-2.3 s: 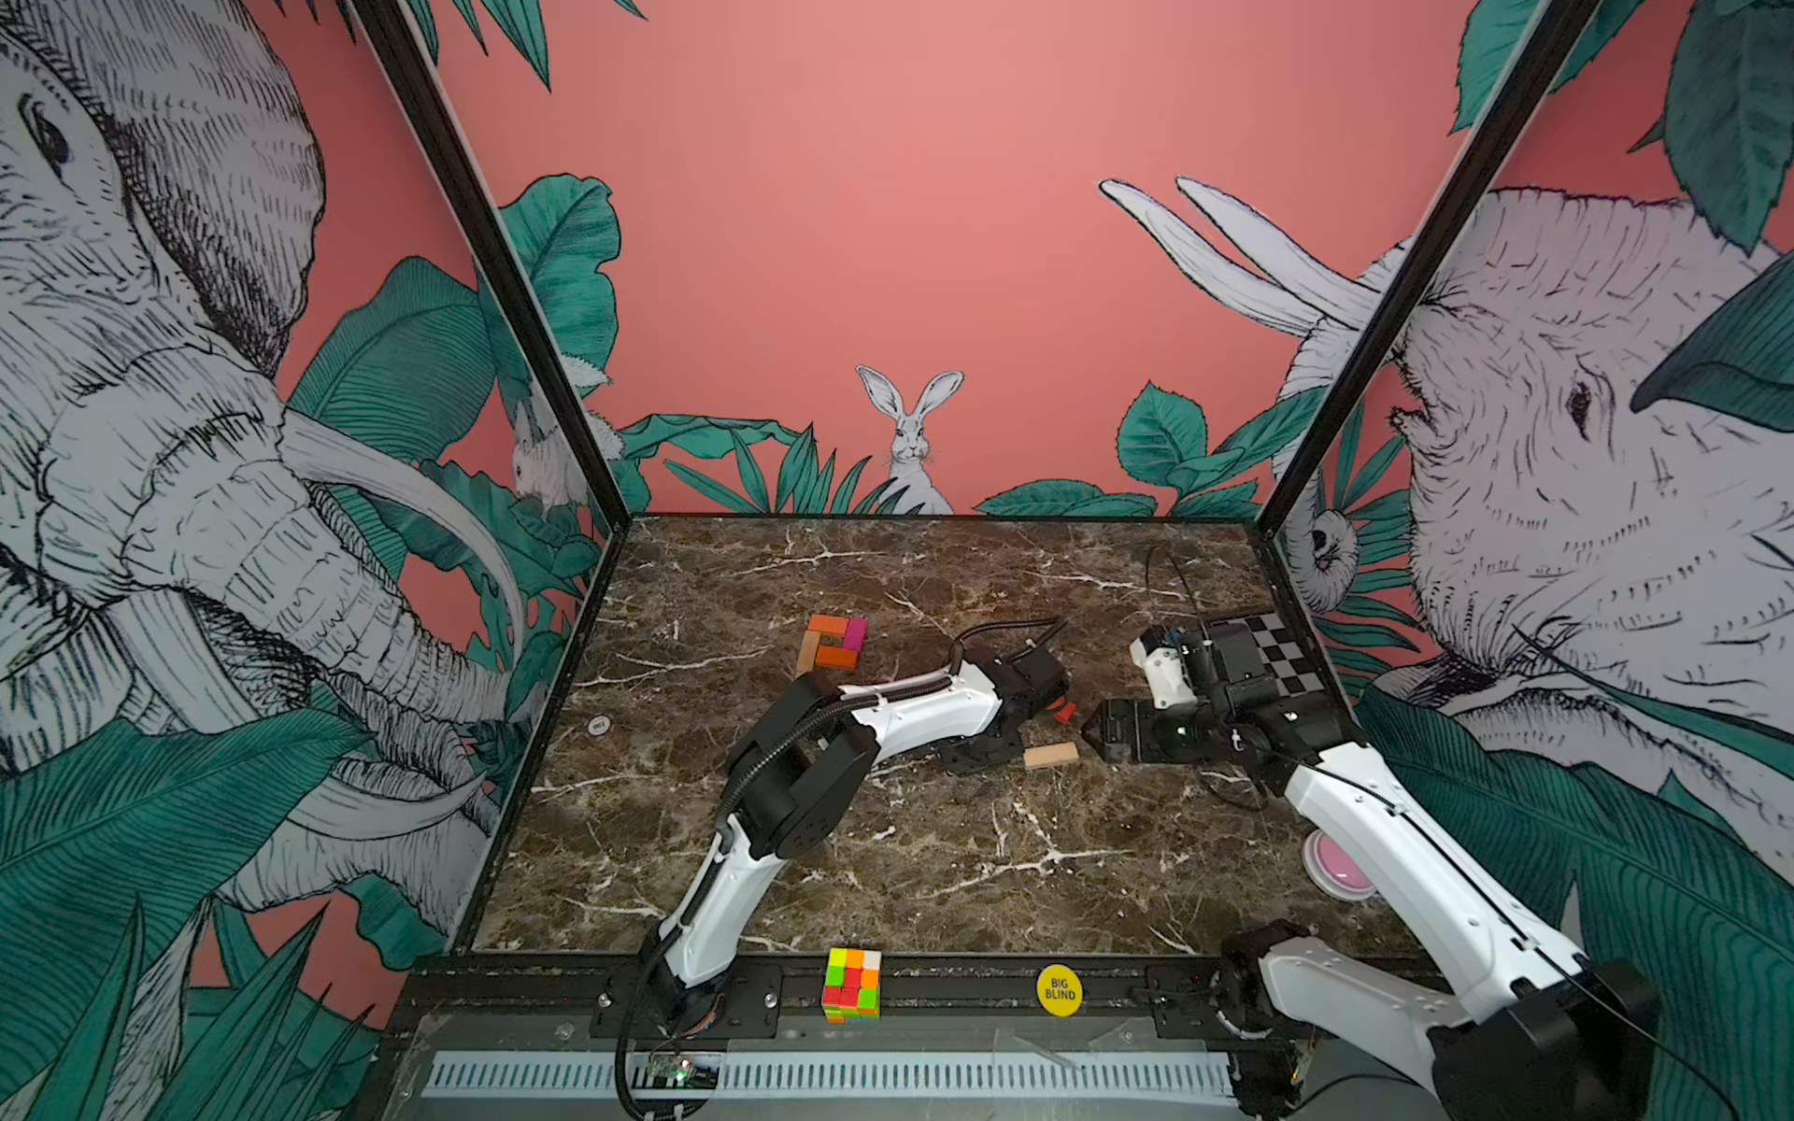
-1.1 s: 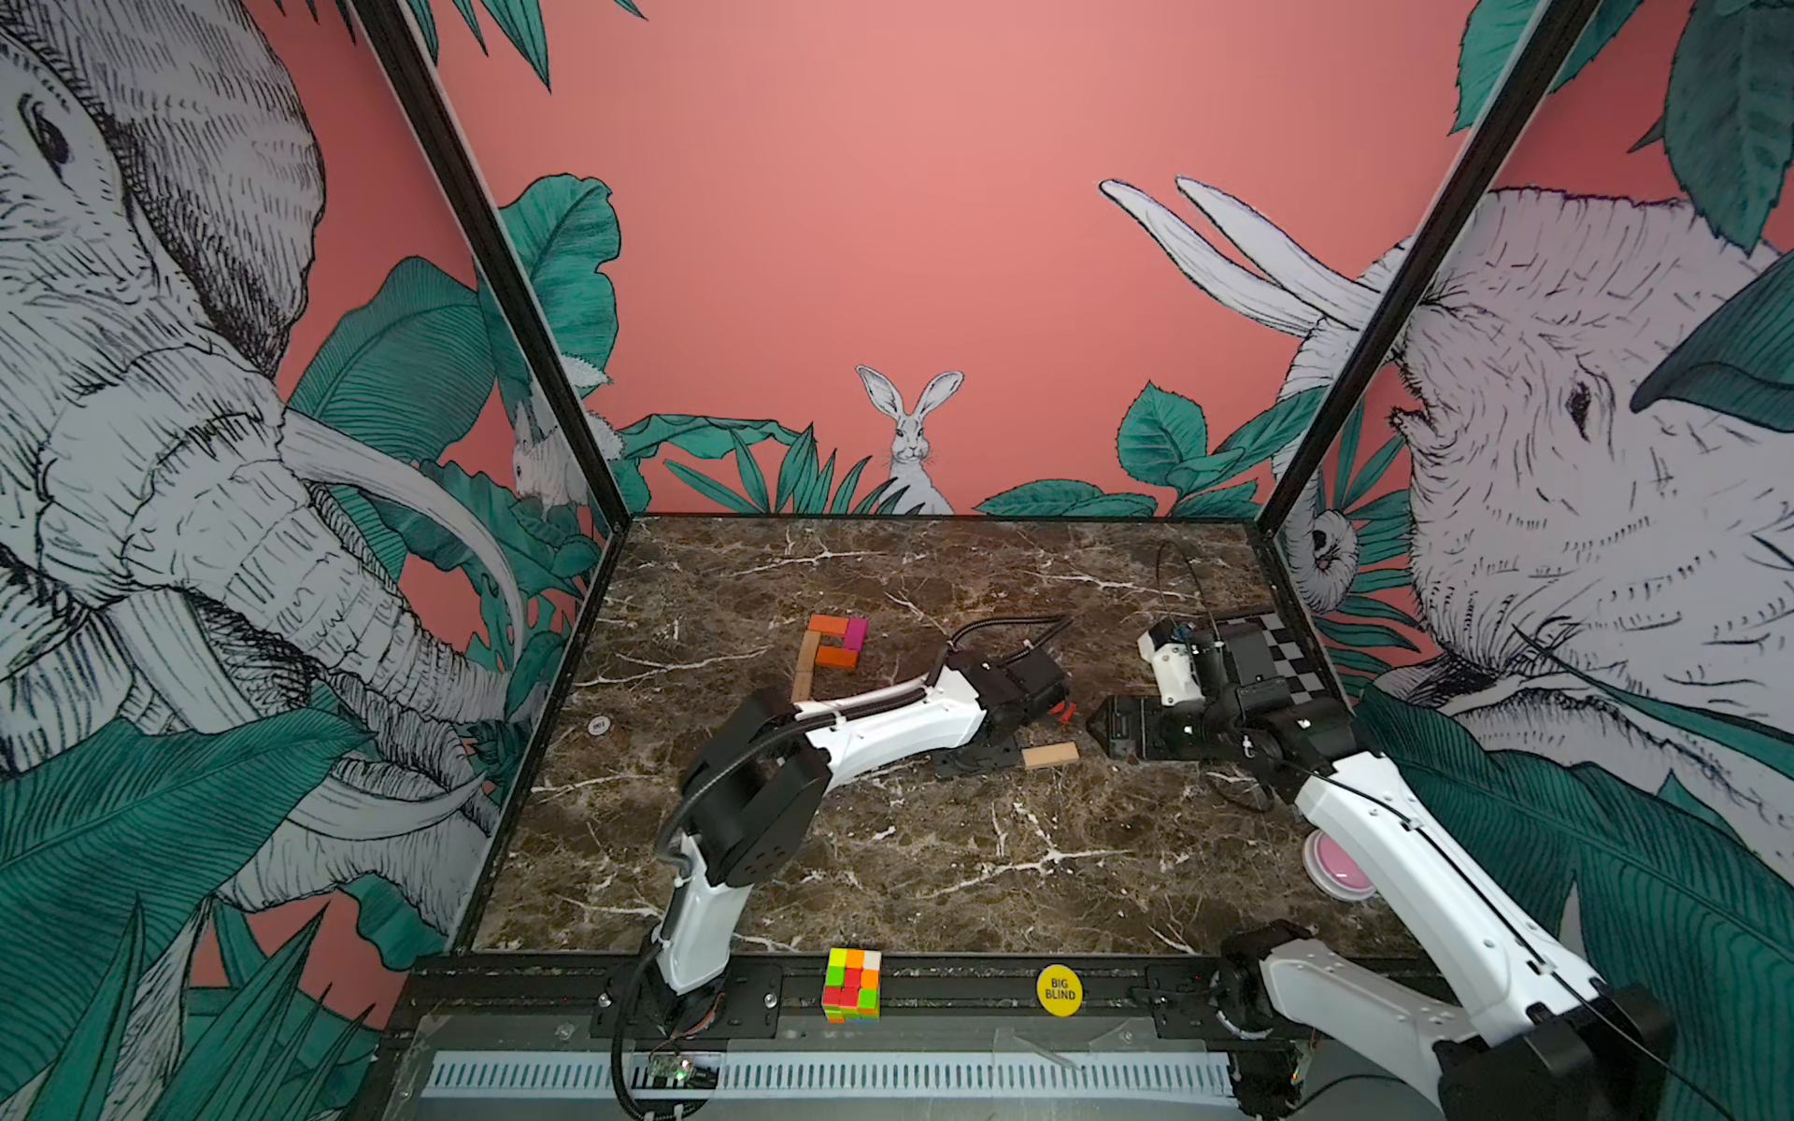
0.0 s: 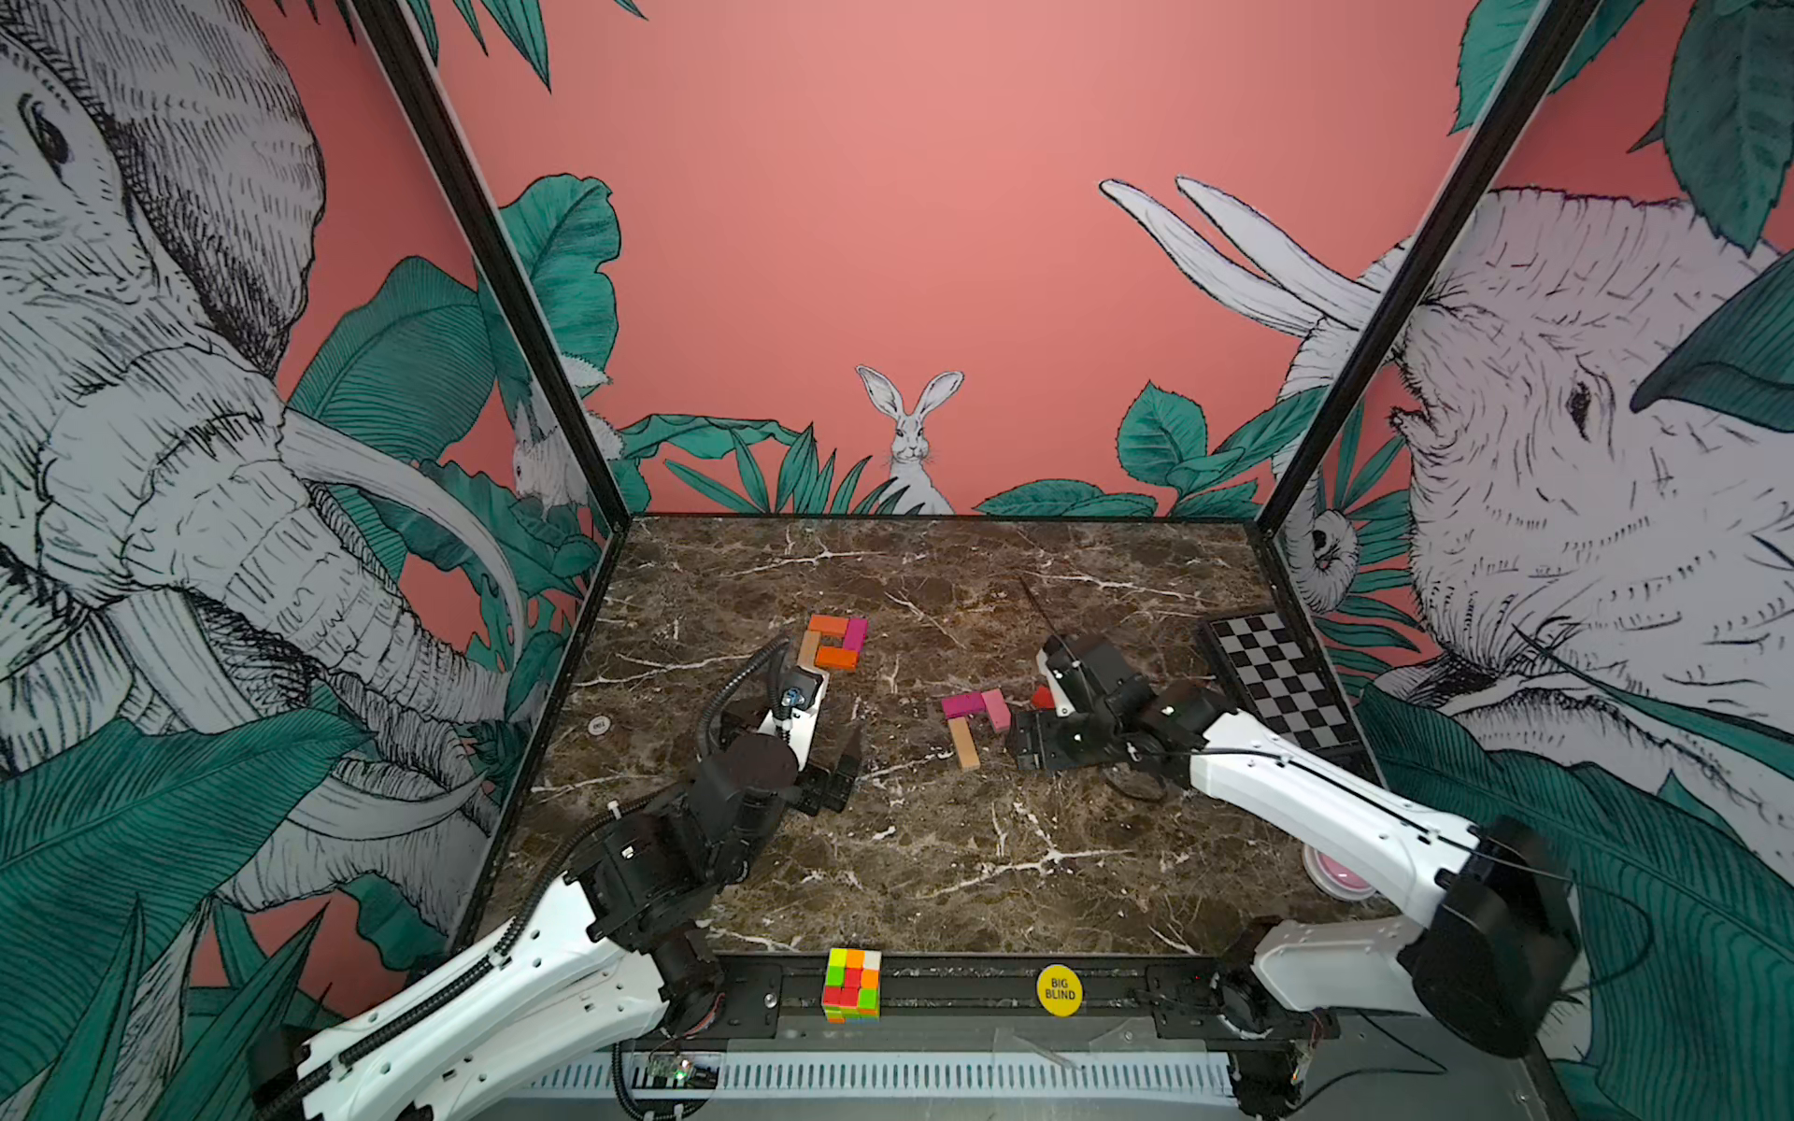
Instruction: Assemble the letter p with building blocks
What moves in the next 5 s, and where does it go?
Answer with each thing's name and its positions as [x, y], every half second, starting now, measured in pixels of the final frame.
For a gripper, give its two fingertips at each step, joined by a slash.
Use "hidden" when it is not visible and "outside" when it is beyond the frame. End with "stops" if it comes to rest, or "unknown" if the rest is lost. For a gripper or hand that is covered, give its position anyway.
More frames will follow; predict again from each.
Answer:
right gripper: [1009, 751]/[1012, 720] [956, 762]/[950, 731] stops

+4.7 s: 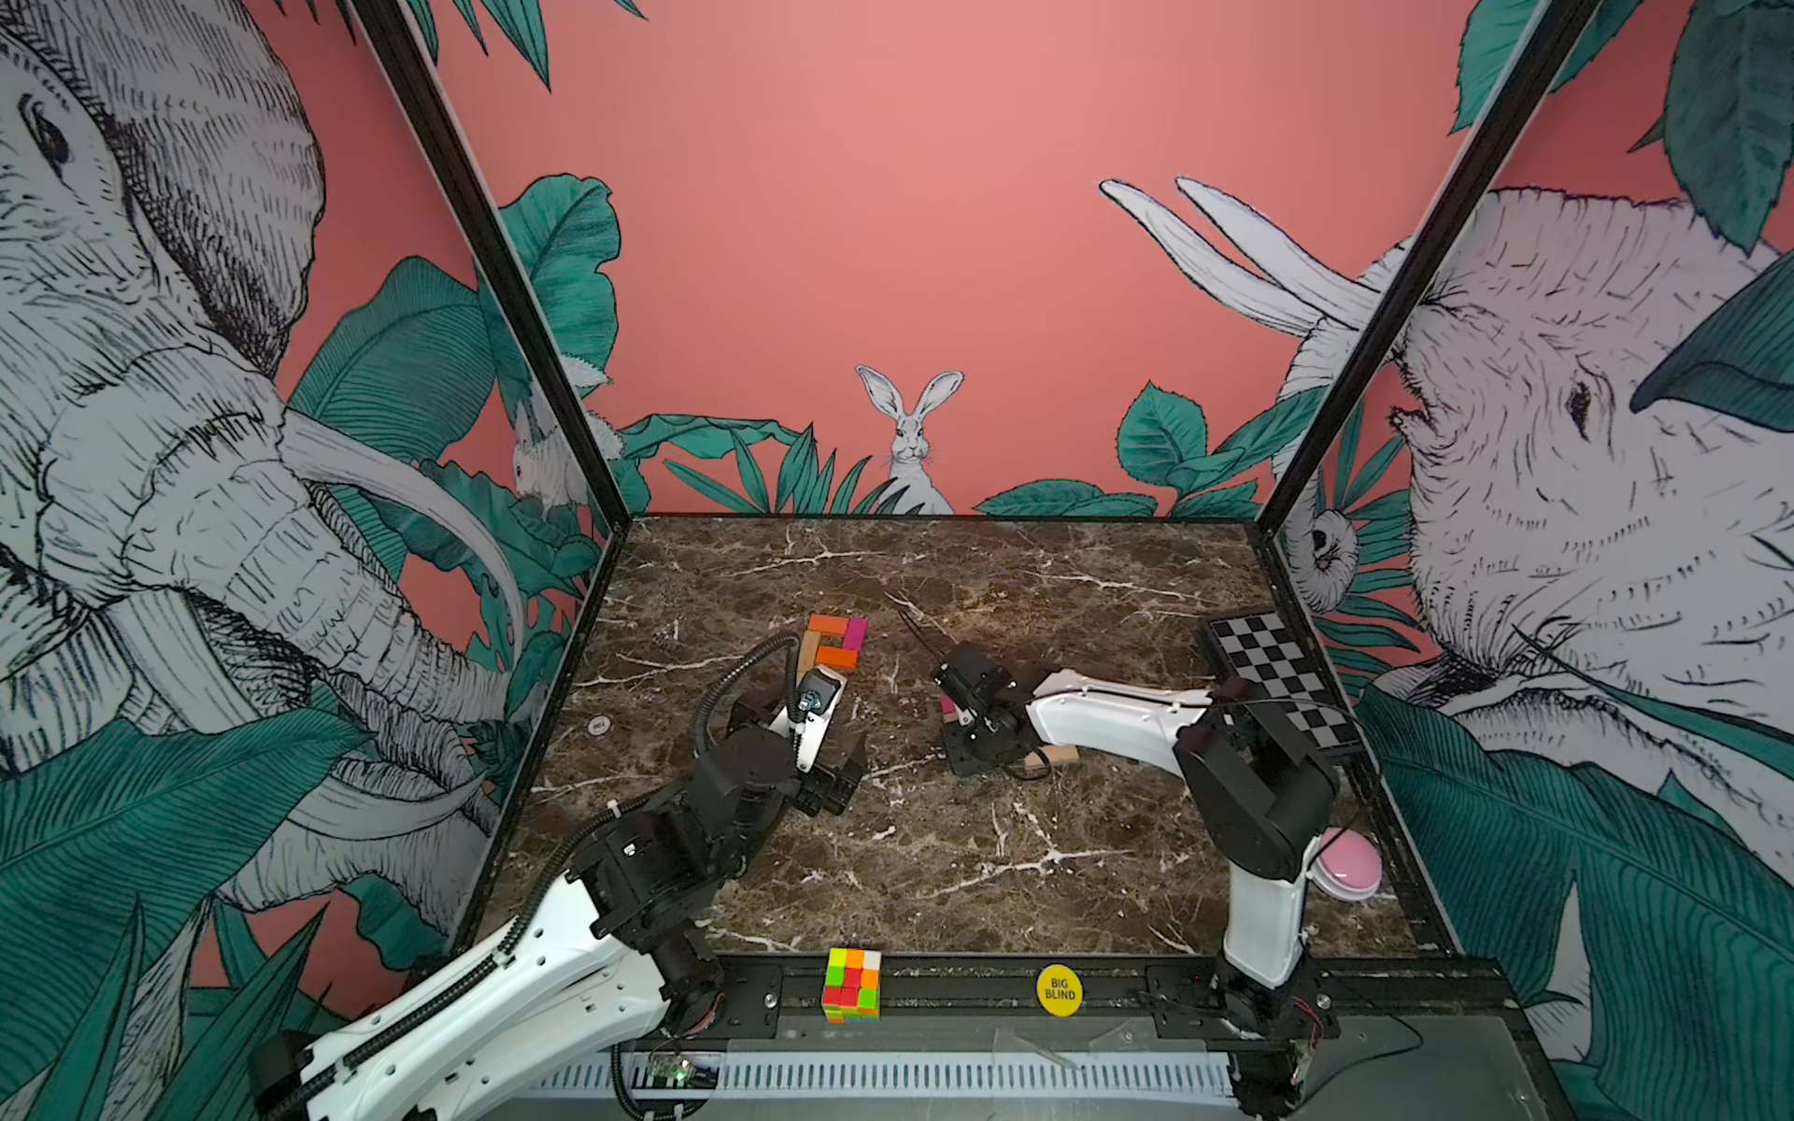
right gripper: [953, 762]/[945, 734] [950, 762]/[942, 734] [954, 750]/[948, 722] [979, 737]/[974, 709] [1008, 727]/[1005, 699] [1001, 734]/[996, 704] [998, 737]/[992, 706] [1001, 733]/[995, 702] [1012, 715]/[1006, 687] stops

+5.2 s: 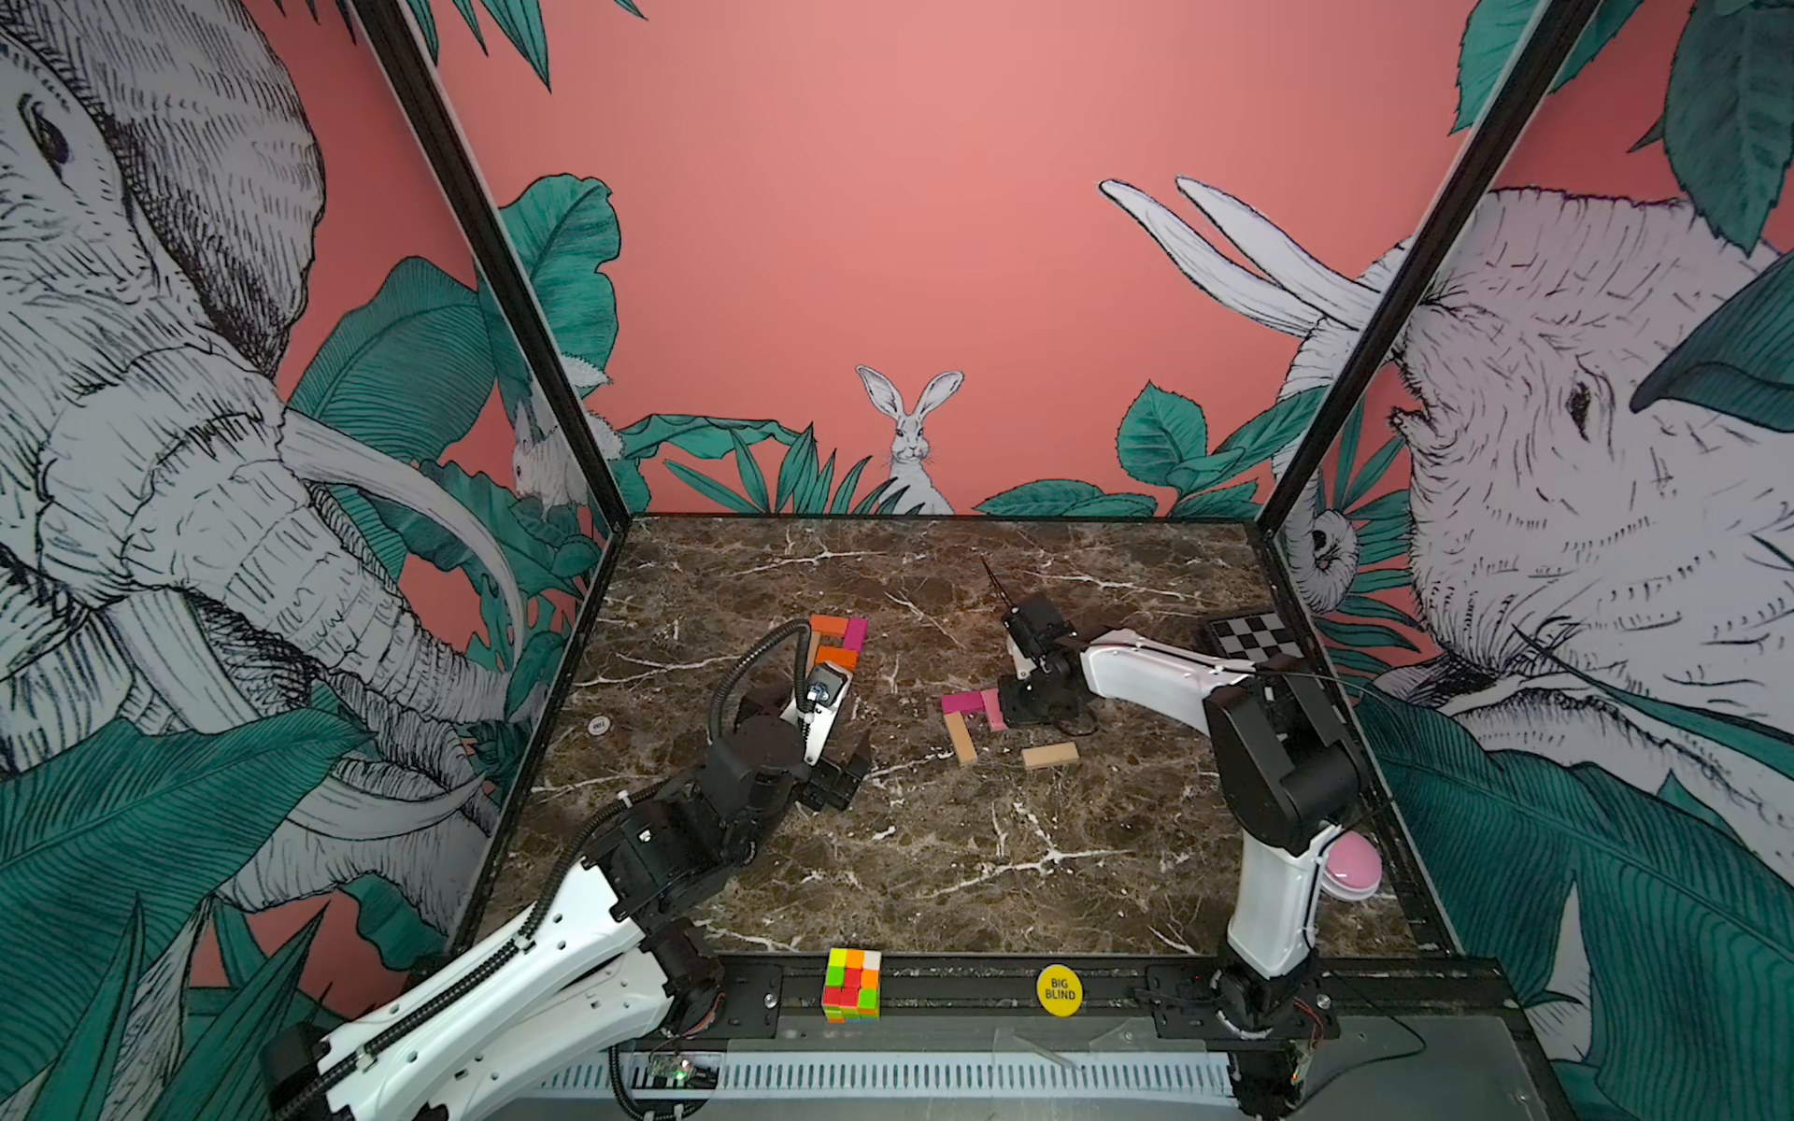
right gripper: [1009, 717]/[1001, 689] [1025, 686]/[1022, 658] [1057, 692]/[1028, 669] [1065, 708]/[1029, 685] [1065, 714]/[1034, 694] [1062, 715]/[1031, 696] [1034, 724]/[1005, 707] [1012, 745]/[981, 732] stops

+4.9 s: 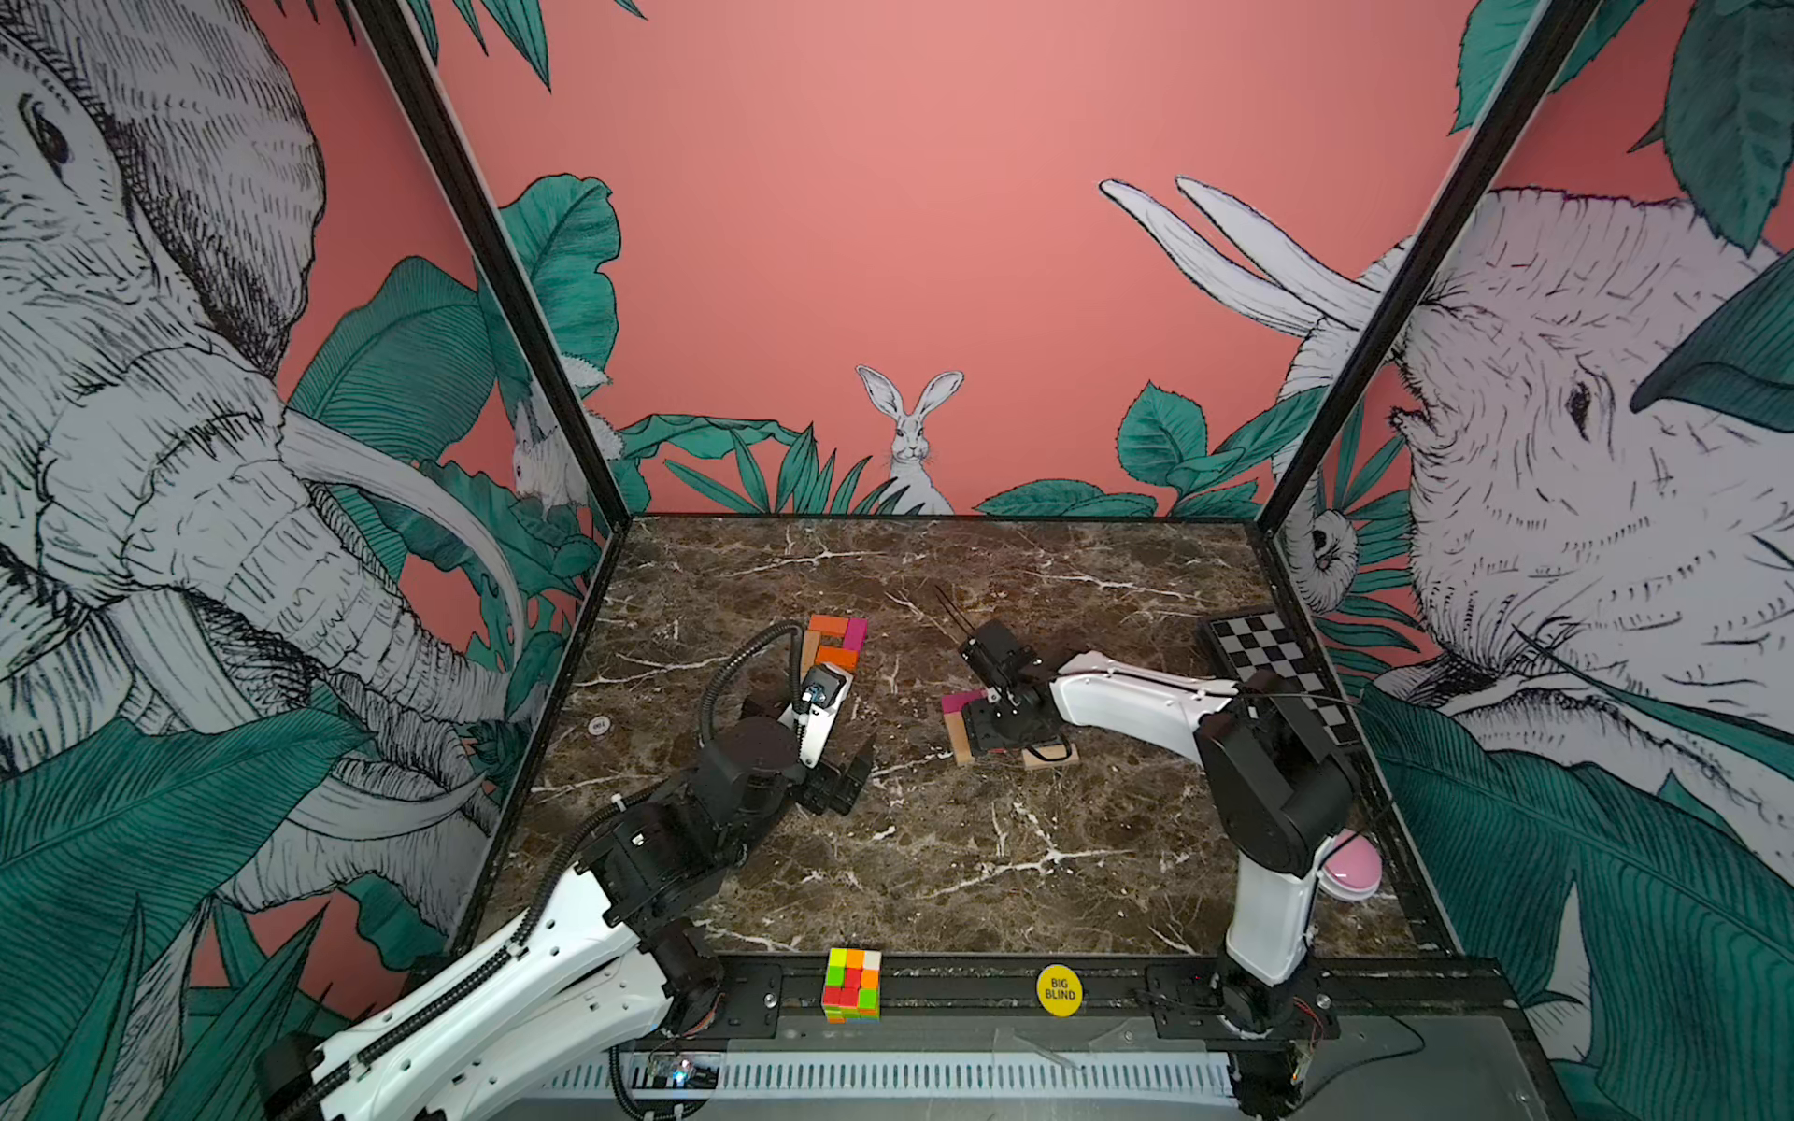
right gripper: [1009, 743]/[973, 737] [1026, 720]/[1012, 701] [1023, 739]/[1009, 719] [1020, 743]/[1006, 723] [1017, 749]/[1004, 728] [1014, 755]/[1002, 733] [1012, 759]/[1000, 737] [1010, 759]/[999, 737] [1009, 759]/[998, 737] [1013, 756]/[1002, 734] [1027, 742]/[1016, 720]

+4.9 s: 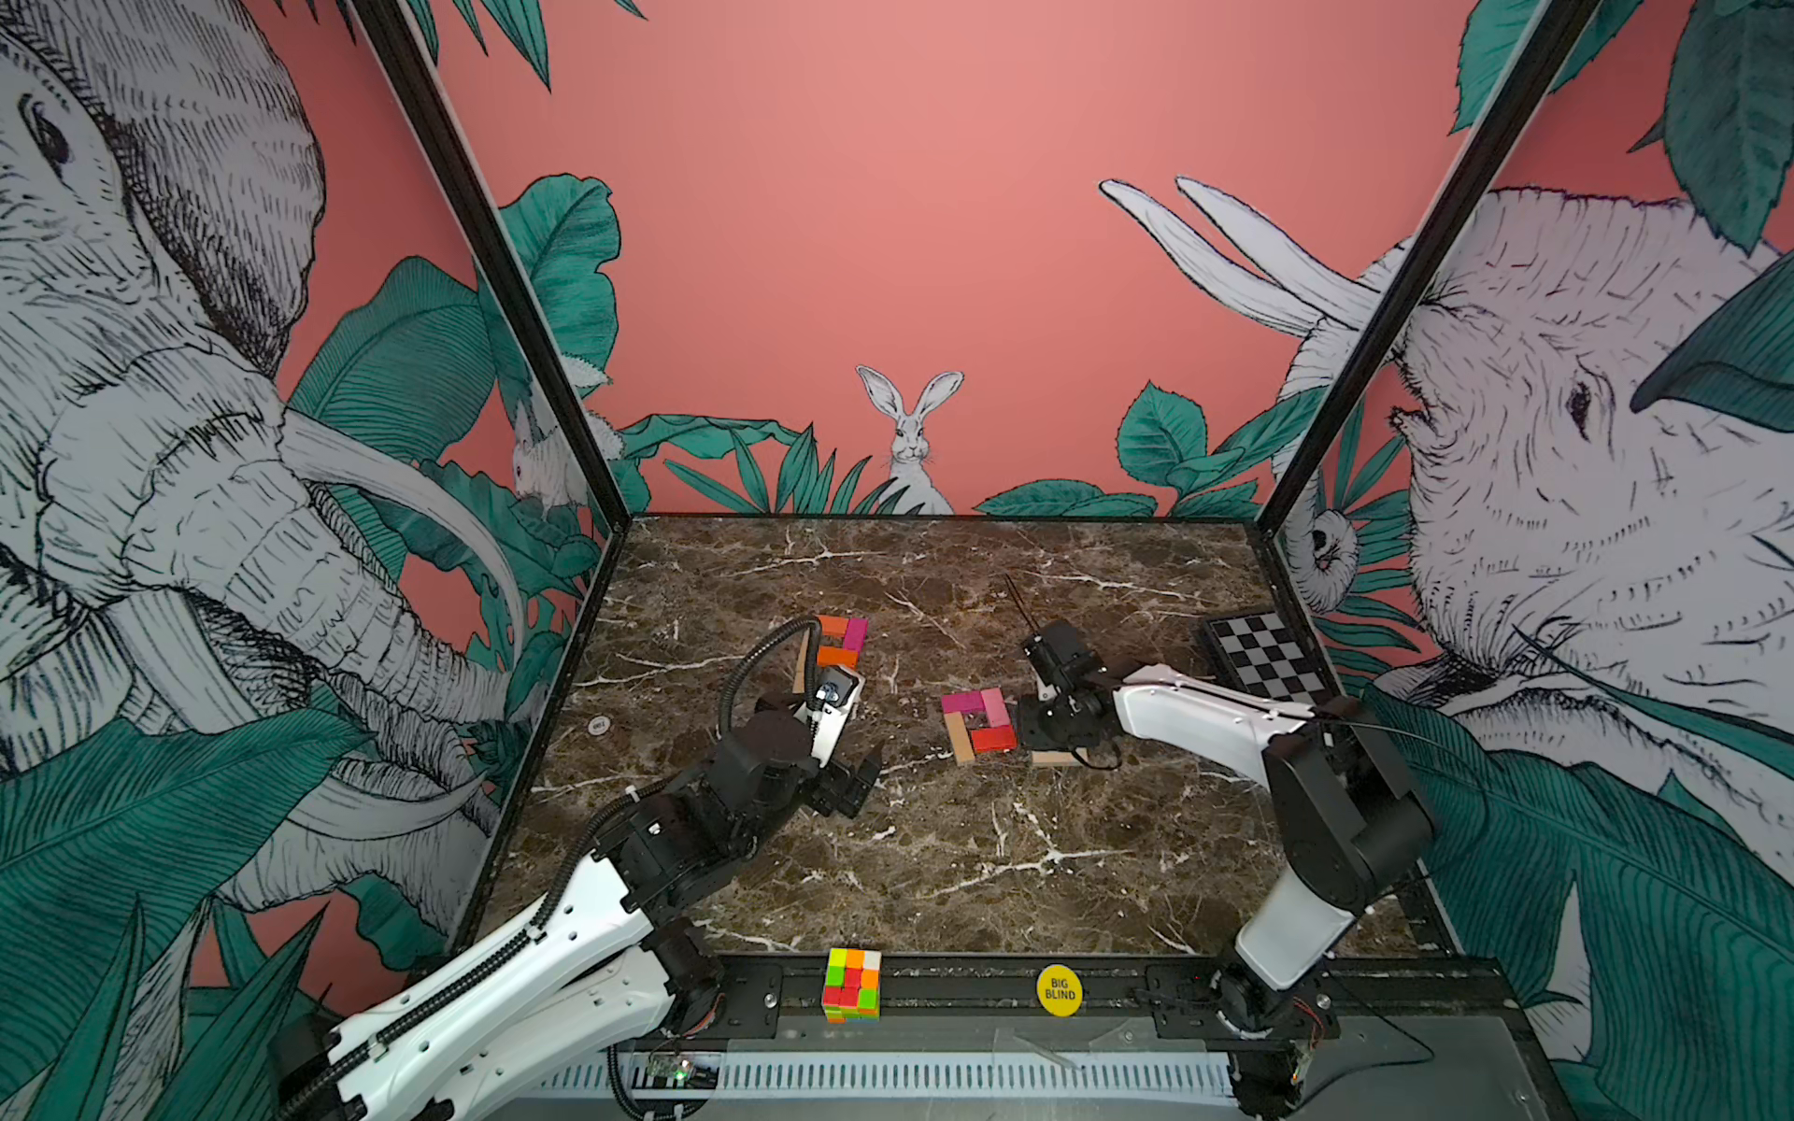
left gripper: [852, 731]/[883, 748] [852, 731]/[883, 748] [854, 731]/[885, 748] [857, 731]/[888, 748] [871, 729]/[901, 747] [892, 725]/[919, 745] [910, 721]/[932, 743] [928, 717]/[945, 741] [941, 715]/[955, 740] stops
right gripper: [1029, 743]/[1018, 720] [1020, 740]/[1009, 717] [1017, 739]/[1007, 715] [1013, 738]/[1004, 713] [1005, 712]/[995, 689] [995, 679]/[984, 659] stops

